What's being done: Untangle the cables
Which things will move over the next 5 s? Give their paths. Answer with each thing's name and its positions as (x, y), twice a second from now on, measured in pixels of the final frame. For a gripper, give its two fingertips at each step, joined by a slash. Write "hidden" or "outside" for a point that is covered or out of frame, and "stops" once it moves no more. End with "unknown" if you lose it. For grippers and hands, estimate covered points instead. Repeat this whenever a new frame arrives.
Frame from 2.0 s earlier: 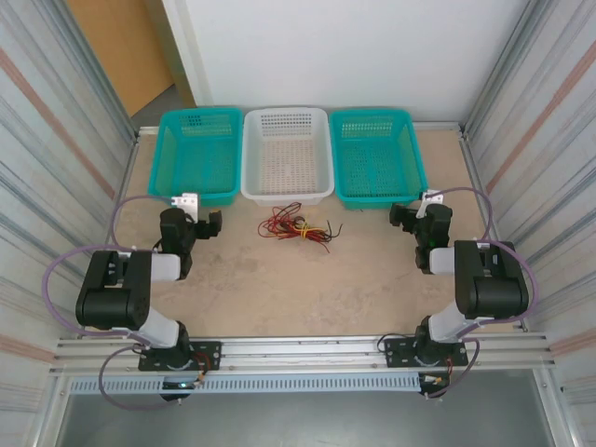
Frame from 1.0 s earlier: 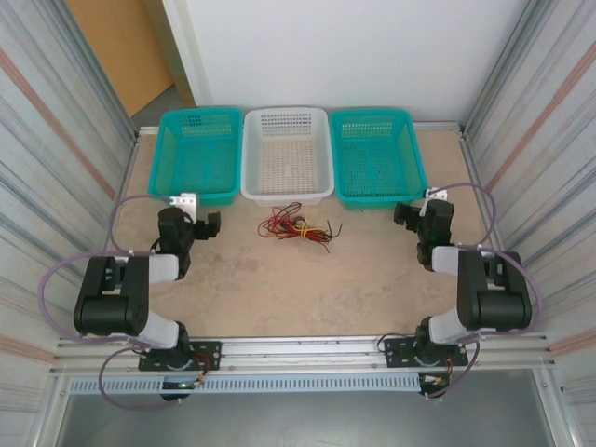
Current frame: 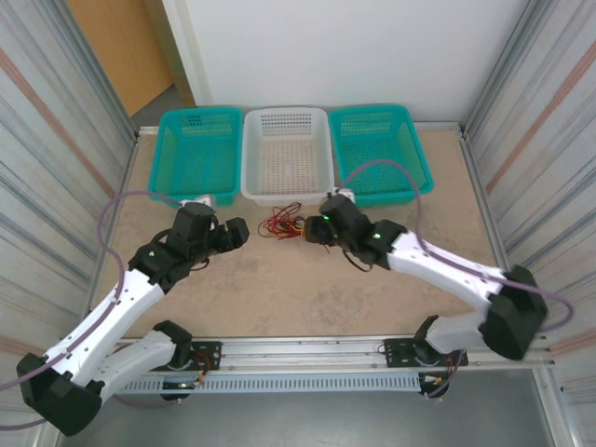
tangled cable bundle: (294, 226) (294, 226) (286, 234) (278, 231) (271, 225) (264, 219) (261, 215) (257, 211) (262, 209) stops
yellow cable: (304, 229) (304, 229) hidden hidden hidden (274, 210) (268, 210) (262, 211) (267, 211) (271, 213) (273, 214)
black cable: (307, 228) (307, 228) (297, 235) (287, 230) (278, 222) (268, 213) (269, 216) (269, 219) (274, 219) stops
robot's left gripper: (218, 234)/(243, 227) (216, 248)/(241, 240) (221, 255)/(247, 244) (248, 246)/(265, 225) (257, 250)/(269, 226) (265, 230)/(271, 203) (261, 204)/(261, 200) (255, 201)/(255, 198) (263, 197)/(263, 194) (266, 196)/(266, 195) (270, 197)/(270, 195)
robot's right gripper: (311, 225)/(336, 225) (298, 223)/(311, 224) (298, 226)/(299, 226) (281, 224)/(281, 224) (289, 213)/(289, 213) (278, 209)/(278, 209) (261, 222)/(262, 222) (285, 196)/(311, 192) (284, 200)/(300, 198) (288, 195)/(299, 193) (296, 189)/(305, 187)

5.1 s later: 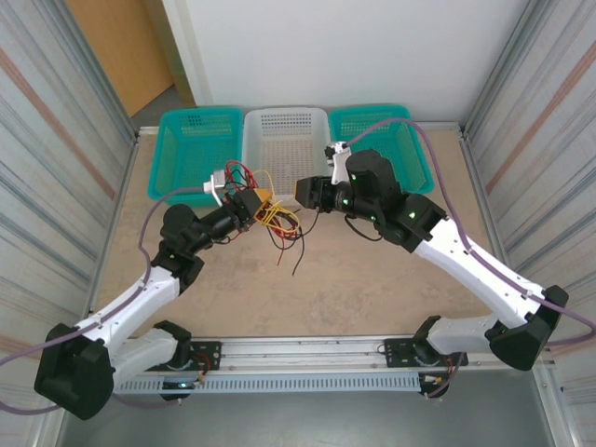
tangled cable bundle: (266, 210) (266, 208) (266, 208) (265, 209) (265, 210) (265, 209) (266, 199) (262, 183) (256, 173) (253, 175) (257, 186)
yellow cable: (274, 214) (274, 213) (275, 212) (273, 213) (272, 213) (273, 213) (275, 203) (272, 190) (262, 186) (262, 187) (271, 186)
black cable: (277, 222) (277, 221) (277, 220) (276, 221) (276, 222) (276, 221) (277, 211) (273, 193) (267, 178) (265, 180) (268, 192)
robot's left gripper: (270, 196)/(270, 195) (271, 196)/(271, 194) (271, 193)/(271, 192) (270, 196)/(270, 194) (269, 196)/(269, 194) (269, 198)/(269, 196) (271, 188)/(270, 186) (264, 168)/(263, 166) (254, 155)/(252, 153) (252, 158)/(251, 156) (258, 178)/(257, 176)
robot's right gripper: (296, 186)/(308, 185) (302, 190)/(310, 189) (309, 185)/(314, 185) (300, 196)/(317, 193) (295, 197)/(306, 196) (301, 193)/(301, 193) (304, 192)/(304, 192) (282, 213)/(283, 213) (271, 231)/(271, 231) (273, 227)/(274, 227) (303, 176)/(303, 176)

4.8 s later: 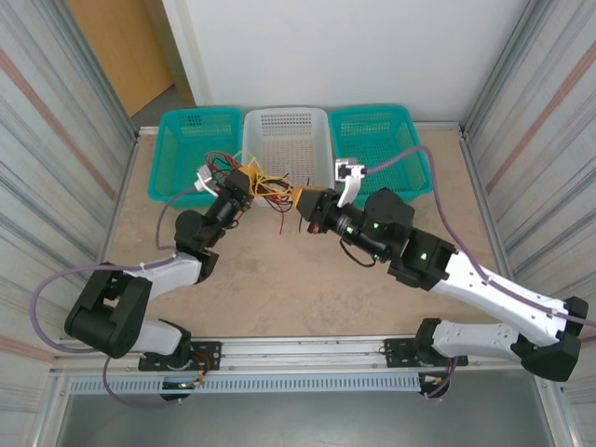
tangled cable bundle: (256, 183) (259, 191) (258, 187) (251, 163) (243, 142) (233, 136) (237, 157) (243, 180) (247, 190) (248, 191) (246, 196)
yellow cable: (269, 187) (274, 184) (274, 178) (266, 170) (257, 164) (244, 164) (257, 175) (279, 183) (308, 182) (339, 178) (384, 170)
black cable: (267, 188) (270, 199) (270, 195) (264, 170) (257, 149) (247, 142) (250, 163) (256, 187) (260, 199) (261, 201) (259, 207)
robot's left gripper: (255, 170)/(254, 168) (262, 183)/(261, 182) (257, 180)/(255, 179) (248, 152)/(246, 151) (237, 119)/(235, 119) (226, 113)/(225, 113) (229, 150)/(229, 149) (245, 166)/(244, 166) (251, 180)/(250, 180) (253, 183)/(251, 183) (241, 180)/(240, 181)
robot's right gripper: (296, 190)/(296, 190) (314, 153)/(314, 153) (335, 139)/(335, 139) (326, 169)/(326, 169) (303, 201)/(303, 201) (289, 210)/(289, 210) (308, 184)/(308, 184) (327, 150)/(328, 150) (387, 114)/(387, 114) (424, 120)/(424, 120) (473, 147)/(473, 147)

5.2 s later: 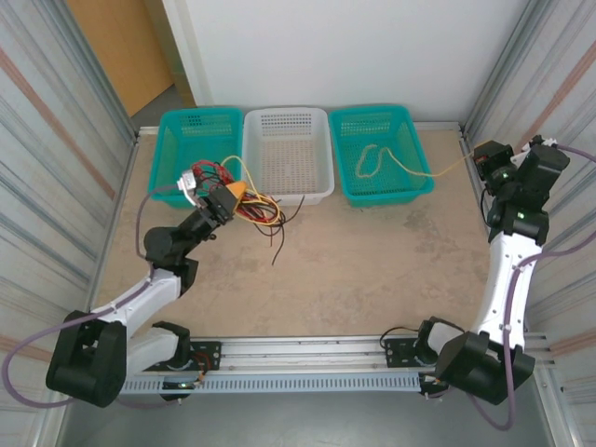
tangled cable bundle: (245, 199) (269, 234) (284, 256) (286, 259) stops
yellow cable: (405, 166) (379, 177) (360, 188) (352, 198) (344, 208) (332, 215) (330, 215) (330, 215) (316, 211) (300, 205) (232, 138)
black cable: (257, 210) (277, 244) (290, 265) (292, 267) stops
robot's left gripper: (247, 186)/(246, 186) (285, 231)/(287, 230) (277, 238)/(295, 230) (250, 242)/(274, 240) (272, 184)/(293, 206) (312, 211)/(322, 235) (318, 224)/(320, 230) (321, 228)/(321, 229) (322, 230)/(323, 232) (307, 208)/(307, 209) (221, 107)/(222, 107)
robot's right gripper: (481, 146)/(481, 146) (448, 130)/(448, 130) (432, 139)/(432, 139) (430, 139)/(430, 139) (398, 148)/(398, 148) (362, 158)/(362, 158) (360, 158)/(361, 158) (360, 159)/(360, 159) (364, 157)/(364, 157) (368, 156)/(384, 162) (370, 198)/(385, 205)

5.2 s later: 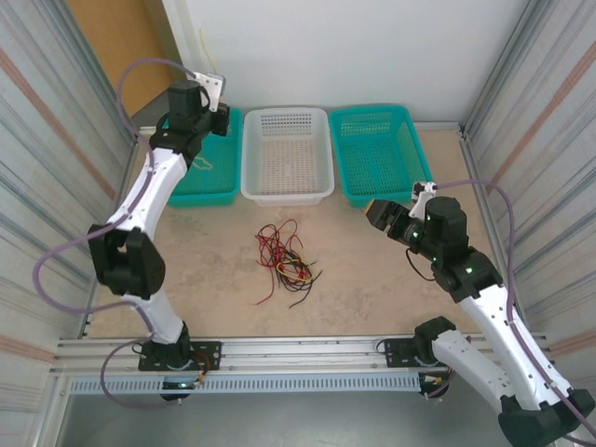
tangled cable bundle: (287, 263) (287, 263) (287, 263) (287, 263) (287, 263) (287, 263) (287, 263) (299, 260) (304, 266) (306, 271) (307, 271)
yellow cable: (205, 112) (211, 142) (216, 166) stops
black cable: (293, 270) (293, 270) (293, 270) (293, 270) (293, 270) (293, 270) (293, 270) (303, 261) (303, 241) (310, 203) (324, 185)
robot's left gripper: (219, 106)/(220, 106) (203, 132)/(223, 137) (179, 117)/(205, 117) (246, 231)/(263, 233) (246, 252)/(260, 250) (249, 243)/(263, 242) (248, 243)/(262, 241) (253, 246)/(265, 244) (267, 243)/(282, 243) (271, 233)/(286, 235) (263, 227)/(278, 229)
robot's right gripper: (369, 205)/(384, 212) (362, 214)/(376, 221) (351, 219)/(366, 224) (312, 245)/(329, 245) (298, 259)/(314, 258) (285, 262)/(297, 260) (293, 261)/(293, 261) (307, 240)/(307, 240) (310, 231)/(310, 231) (324, 167)/(324, 167) (329, 179)/(329, 179)

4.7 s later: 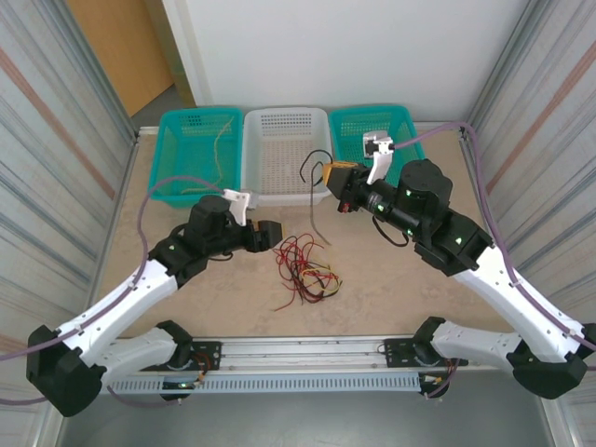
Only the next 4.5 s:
black cable: (316, 185) (330, 184) (380, 132) (371, 165) (357, 180) stops
robot's left gripper: (268, 227)/(284, 230) (259, 229)/(274, 229) (254, 235)/(269, 235) (241, 234)/(256, 233) (237, 234)/(252, 232) (237, 236)/(252, 234) (240, 236)/(257, 234) (250, 237)/(266, 234) (273, 240)/(289, 241) (293, 234)/(294, 234)
robot's right gripper: (327, 167)/(327, 167) (347, 168)/(347, 168) (399, 114)/(399, 114) (382, 149)/(382, 149) (353, 174)/(353, 174) (341, 172)/(341, 172) (352, 170)/(356, 172) (348, 176)/(360, 179) (348, 181)/(359, 183) (340, 179)/(360, 179)

